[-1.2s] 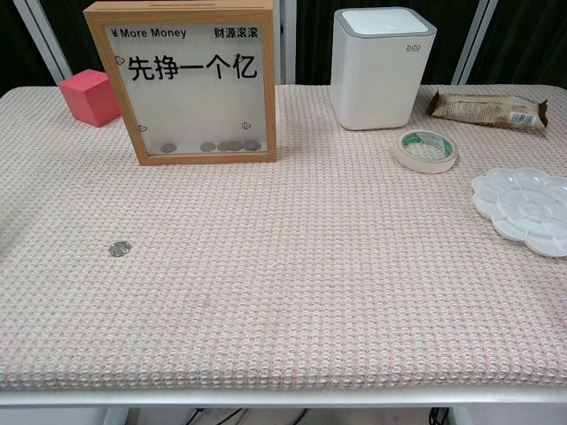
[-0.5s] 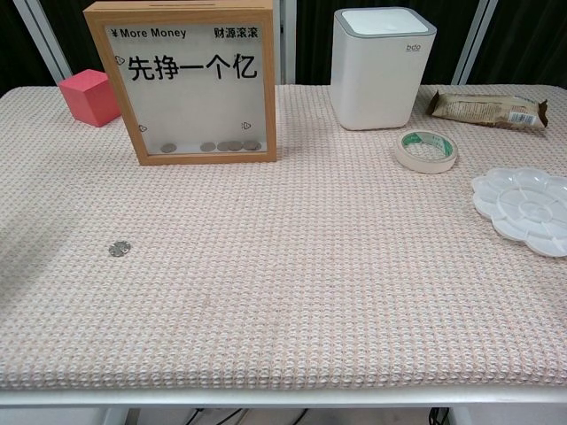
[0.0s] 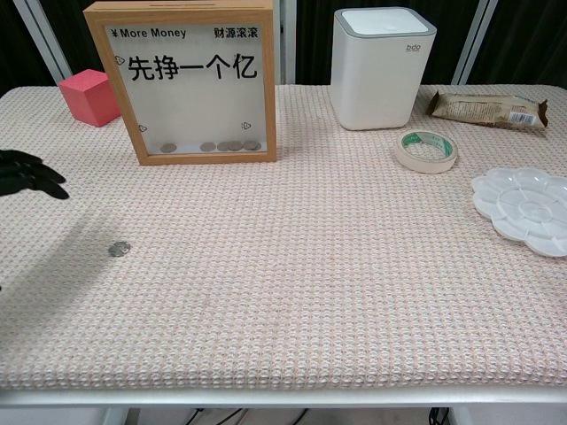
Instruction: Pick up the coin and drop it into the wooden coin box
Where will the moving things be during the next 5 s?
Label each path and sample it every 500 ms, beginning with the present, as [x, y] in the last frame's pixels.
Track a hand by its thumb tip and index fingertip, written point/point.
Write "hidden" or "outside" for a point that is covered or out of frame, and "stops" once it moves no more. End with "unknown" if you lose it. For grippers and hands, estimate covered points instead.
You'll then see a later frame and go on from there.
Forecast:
silver coin: [120, 249] [120, 249] [120, 249] [120, 249] [120, 248] [120, 248] [119, 247] [119, 243] [117, 237] [114, 235] hidden
robot hand: [0, 289]/[67, 197] [71, 289]/[109, 230] [96, 276]/[121, 236] [108, 268]/[123, 243] [109, 262]/[122, 243] [114, 258]/[125, 242] [117, 255]/[122, 241] [121, 247]/[118, 237] [120, 239]/[116, 234] [118, 236]/[113, 232] outside

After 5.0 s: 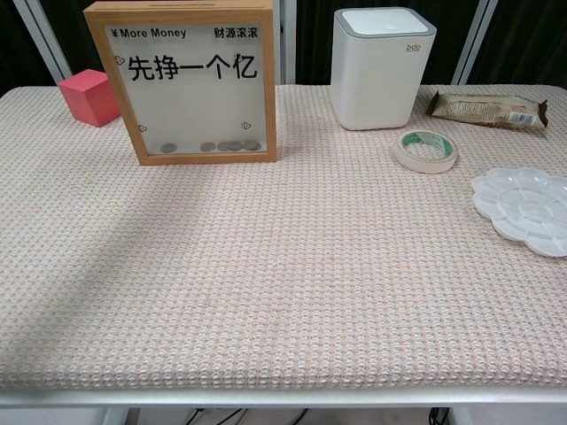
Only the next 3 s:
silver coin: hidden hidden hidden [181, 23] [205, 141] [202, 147] [202, 147]

